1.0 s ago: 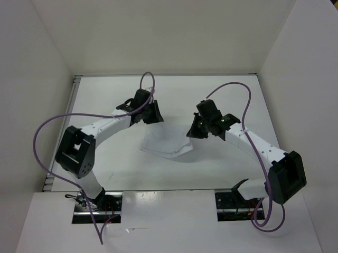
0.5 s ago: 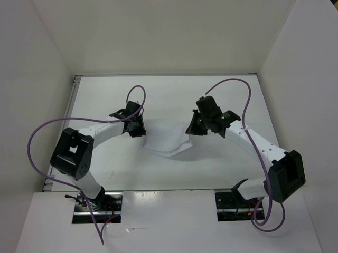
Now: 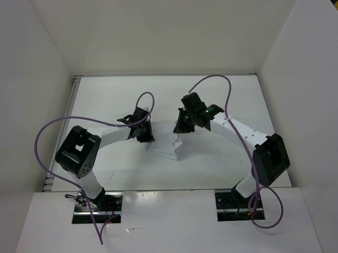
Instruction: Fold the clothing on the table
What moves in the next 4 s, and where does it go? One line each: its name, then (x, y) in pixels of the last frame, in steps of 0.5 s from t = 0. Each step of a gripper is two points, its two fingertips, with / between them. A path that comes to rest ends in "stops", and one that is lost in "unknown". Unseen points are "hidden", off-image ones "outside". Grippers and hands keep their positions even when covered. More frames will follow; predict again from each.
robot's left gripper: (151, 141)/(154, 140) (152, 140)/(155, 140) (152, 139)/(154, 139) (140, 134)/(147, 133) (153, 132)/(153, 132) (156, 132)/(156, 132) (155, 132)/(155, 132) (135, 132)/(146, 130) (126, 148)/(135, 145)
robot's right gripper: (175, 132)/(175, 132) (162, 133)/(162, 133) (155, 136)/(155, 136) (146, 132)/(149, 133) (162, 113)/(162, 113) (177, 130)/(177, 130) (184, 134)/(185, 134) (202, 136)/(207, 138) (207, 139)/(212, 141)

